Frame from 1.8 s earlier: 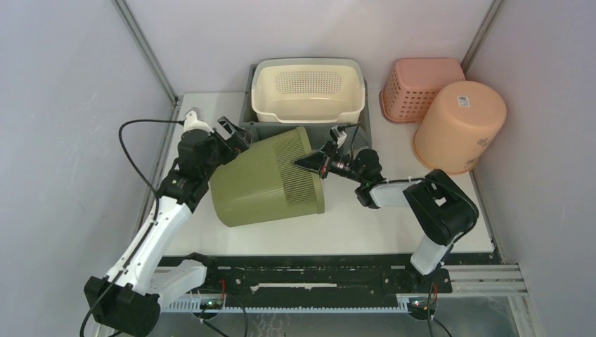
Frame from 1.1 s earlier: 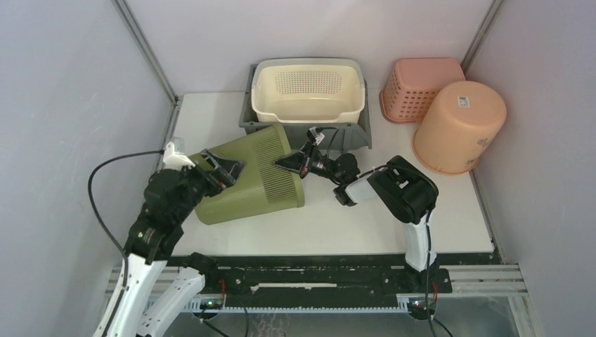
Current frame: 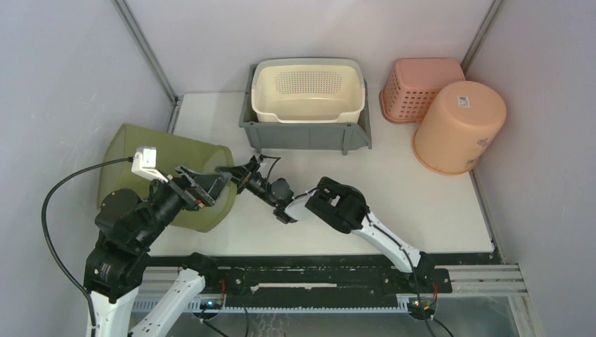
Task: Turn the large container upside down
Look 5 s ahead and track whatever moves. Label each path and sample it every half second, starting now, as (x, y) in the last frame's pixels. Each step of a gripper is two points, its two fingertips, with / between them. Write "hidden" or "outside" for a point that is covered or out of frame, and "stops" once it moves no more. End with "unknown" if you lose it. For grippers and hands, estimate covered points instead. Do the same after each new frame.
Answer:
green plastic bin: (165, 177) (183, 174) (205, 176) (213, 173) (214, 168) (211, 156) (200, 142) (192, 129) (192, 129) (186, 104) (184, 94)
robot's left gripper: (211, 175)/(230, 171) (210, 177)/(228, 174) (211, 178)/(229, 175) (215, 182)/(234, 177) (213, 183)/(235, 176) (197, 167)/(218, 154) (193, 153)/(211, 137) (190, 152)/(207, 136) (199, 182)/(213, 162) (194, 143)/(207, 124) (193, 138)/(205, 119)
robot's right gripper: (216, 168)/(216, 168) (236, 173)/(233, 183) (256, 174)/(255, 188) (268, 177)/(277, 192) (285, 186)/(300, 196) (245, 193)/(261, 195) (218, 165)/(233, 168) (246, 166)/(260, 171) (276, 174)/(287, 175) (311, 144)/(326, 146) (313, 105)/(332, 104)

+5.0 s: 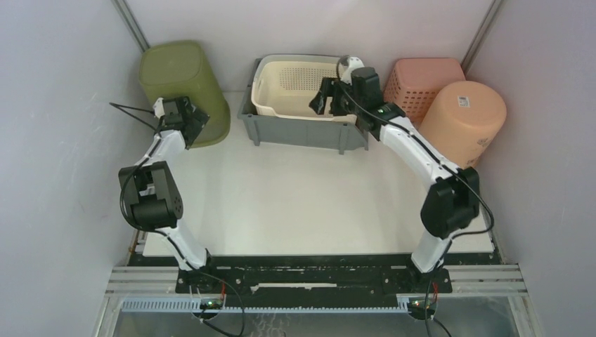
cream perforated basket: (308, 90) (308, 90) (307, 92) (304, 110) (304, 116) (304, 117) (304, 117) (304, 116) (301, 102) (296, 97) (301, 147)
grey plastic crate: (305, 105) (305, 105) (306, 106) (302, 124) (302, 130) stops
robot's left gripper: (193, 138)/(205, 119) (199, 129)/(214, 110) (215, 148)/(232, 131) (218, 145)/(237, 130) (230, 122)/(253, 111) (233, 113)/(256, 103) (239, 113)/(258, 106) (249, 111)/(253, 110) (243, 93)/(247, 92) (224, 81)/(228, 80) (230, 133)/(234, 132)
robot's right gripper: (312, 104)/(331, 104) (296, 103)/(316, 101) (295, 115)/(314, 113) (293, 135)/(313, 133) (309, 125)/(331, 122) (354, 99)/(374, 100) (352, 110)/(366, 111) (359, 106)/(359, 106) (361, 93)/(361, 93) (369, 79)/(369, 79) (373, 132)/(373, 132)

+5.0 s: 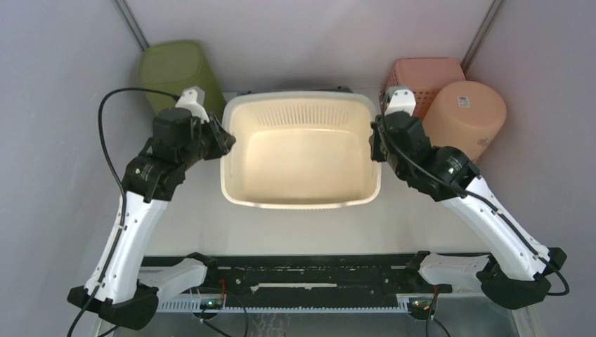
cream perforated basket: (301, 150) (297, 187) (300, 201) (302, 191) (301, 173) (299, 157) (296, 153) stops
grey plastic crate: (300, 133) (299, 129) (299, 127) (299, 121) (299, 110) (299, 101) stops
robot's left gripper: (231, 139)/(236, 138) (231, 180)/(236, 179) (237, 196)/(241, 195) (241, 197)/(246, 197) (247, 175)/(252, 174) (245, 134)/(250, 133) (241, 129)/(259, 123) (241, 141)/(263, 132) (241, 137)/(262, 127) (240, 134)/(261, 125) (235, 124)/(257, 116)
robot's right gripper: (372, 139)/(373, 138) (365, 172)/(366, 172) (366, 188)/(367, 188) (368, 192)/(369, 192) (367, 180)/(367, 180) (356, 138)/(356, 138) (342, 139)/(355, 138) (338, 138)/(352, 137) (336, 135)/(354, 135) (339, 129)/(357, 128) (341, 126)/(354, 125)

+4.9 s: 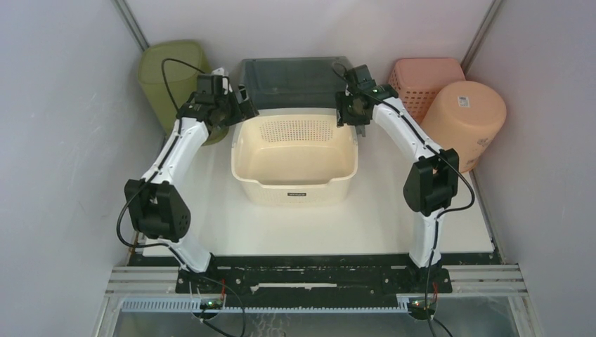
cream perforated basket: (294, 156) (294, 156) (294, 158) (292, 159) (289, 167) (288, 171) (289, 173) (289, 171) (290, 166) (291, 161) (291, 154)
robot's left gripper: (235, 121)/(258, 113) (240, 130)/(247, 128) (240, 136)/(245, 135) (233, 132)/(238, 131) (226, 142)/(231, 141) (227, 147)/(234, 145) (226, 152)/(233, 150) (227, 160)/(236, 157) (234, 186)/(247, 179) (243, 202)/(259, 195) (242, 195)/(258, 187)
robot's right gripper: (341, 125)/(355, 124) (348, 128)/(348, 128) (350, 133)/(351, 132) (353, 130)/(354, 130) (351, 137)/(352, 137) (352, 148)/(354, 148) (351, 155)/(353, 155) (351, 165)/(354, 166) (345, 187)/(358, 187) (344, 180)/(355, 180) (339, 170)/(351, 170)

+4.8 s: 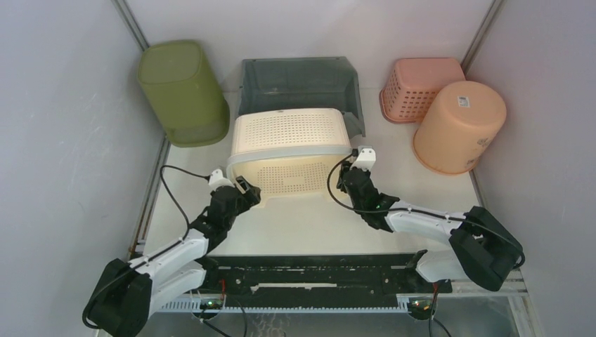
cream perforated basket: (292, 155) (289, 150) (289, 146) (288, 147) (281, 151) (279, 153) (278, 153) (278, 153) (278, 153) (277, 154) (276, 157)
robot's left gripper: (243, 197)/(259, 189) (244, 189)/(259, 181) (242, 187)/(259, 176) (243, 195)/(263, 185) (248, 199)/(267, 190) (243, 192)/(262, 185) (242, 178)/(260, 175) (256, 210)/(274, 208) (267, 210)/(279, 208) (278, 205)/(285, 205) (282, 199)/(289, 198)
robot's right gripper: (340, 172)/(352, 172) (338, 163)/(350, 163) (334, 171)/(350, 169) (329, 183)/(352, 181) (327, 209)/(350, 203) (331, 181)/(353, 174) (303, 107)/(323, 105) (303, 105)/(320, 107) (298, 106)/(314, 108) (296, 107)/(311, 109) (296, 119)/(310, 120)

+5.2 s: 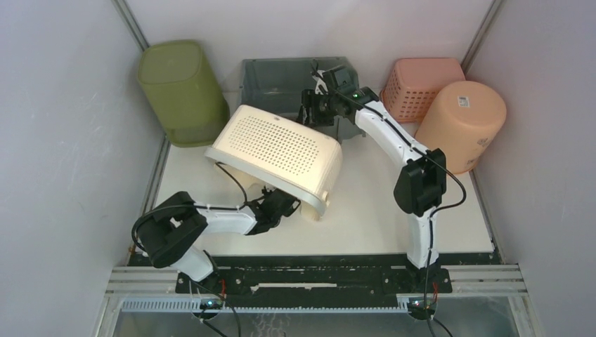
cream perforated basket: (276, 159) (269, 170) (264, 178) (272, 178) (284, 180) (310, 184) (324, 186) (315, 187) (306, 189) stops
robot's left gripper: (283, 199)/(289, 198) (284, 201)/(291, 200) (272, 211)/(284, 209) (268, 210)/(283, 208) (278, 205)/(292, 206) (297, 206)/(310, 210) (288, 209)/(303, 216) (277, 213)/(295, 221) (260, 216)/(282, 221) (251, 213)/(270, 217) (226, 215)/(246, 217)
robot's right gripper: (295, 125)/(310, 126) (289, 141)/(304, 138) (284, 146)/(299, 141) (290, 142)/(306, 137) (296, 156)/(313, 151) (332, 170)/(350, 166) (343, 173)/(360, 174) (336, 174)/(353, 175) (333, 177)/(349, 177) (328, 179)/(345, 178) (332, 179)/(352, 177)

